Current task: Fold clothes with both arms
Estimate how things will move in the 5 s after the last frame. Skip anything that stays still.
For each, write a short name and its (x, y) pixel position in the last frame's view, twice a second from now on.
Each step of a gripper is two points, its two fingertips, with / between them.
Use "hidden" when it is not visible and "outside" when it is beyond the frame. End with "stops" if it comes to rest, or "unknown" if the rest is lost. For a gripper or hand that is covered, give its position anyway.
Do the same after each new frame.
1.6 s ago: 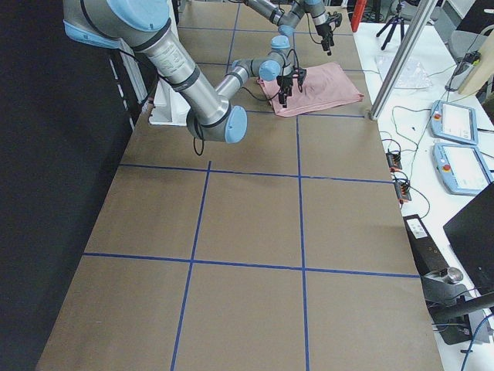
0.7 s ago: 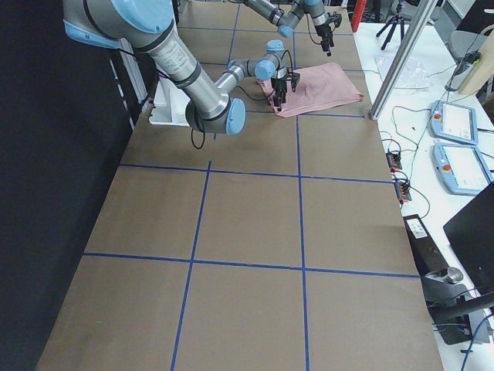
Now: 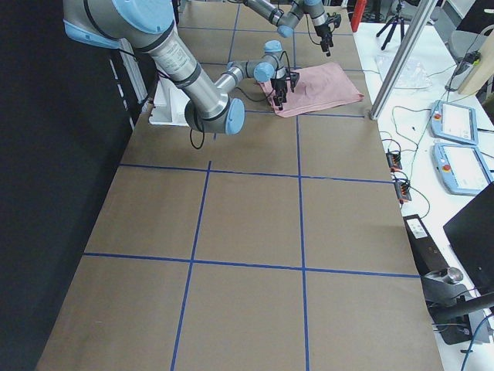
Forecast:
pink cloth: (313, 90) (313, 89) (313, 89) (313, 89) (304, 96) (294, 102) (282, 106) (275, 108) stops
robot's left gripper: (331, 49)/(328, 58) (331, 49)/(328, 58) (331, 49)/(328, 58) (331, 49)/(328, 58) (331, 49)/(328, 58) (330, 50)/(327, 58) (325, 51)/(322, 59) (290, 58)/(289, 63) (253, 68)/(253, 72) (232, 81)/(233, 85) (224, 85)/(225, 89)
robot's right gripper: (284, 103)/(281, 110) (283, 104)/(280, 111) (282, 107)/(281, 110) (282, 106)/(282, 106) (277, 111)/(277, 112) (256, 117)/(256, 118) (235, 115)/(235, 116) stops

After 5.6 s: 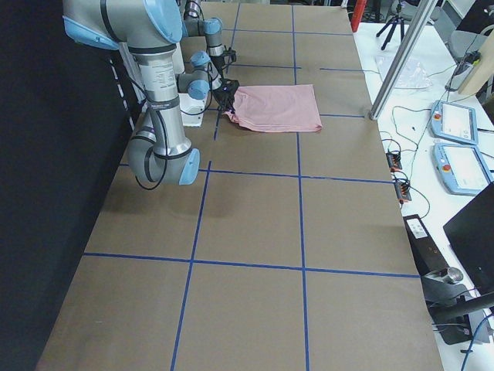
pink cloth: (275, 108) (275, 108) (274, 108) (264, 109) (256, 109) (257, 110) (260, 111) (265, 113) stops
robot's left gripper: (222, 89)/(223, 92) (223, 90)/(223, 92) (224, 90)/(224, 90) (223, 78)/(223, 78) (216, 58)/(216, 58) (237, 62)/(237, 62) (257, 71)/(257, 71) (288, 76)/(288, 79) (302, 63)/(301, 72) (300, 54)/(297, 63) (301, 24)/(295, 33)
robot's right gripper: (234, 113)/(234, 114) (234, 113)/(234, 113) (234, 113)/(234, 114) (231, 101)/(230, 102) (222, 93)/(222, 93) (233, 97)/(233, 97) (254, 105)/(253, 106) (287, 114)/(285, 117) (310, 117)/(308, 128) (314, 114)/(314, 128) (317, 125)/(322, 141)

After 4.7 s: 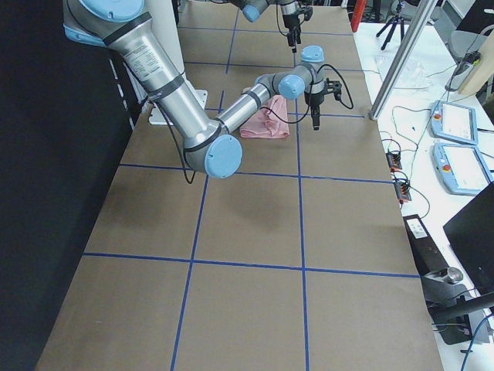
robot's left gripper: (299, 46)/(295, 54) (304, 11)/(298, 20) outside outside outside stops
robot's right gripper: (315, 116)/(316, 130) (319, 137)/(326, 154) (309, 187)/(318, 209) (260, 237)/(261, 265) (247, 241)/(246, 269) (256, 236)/(256, 264) stops

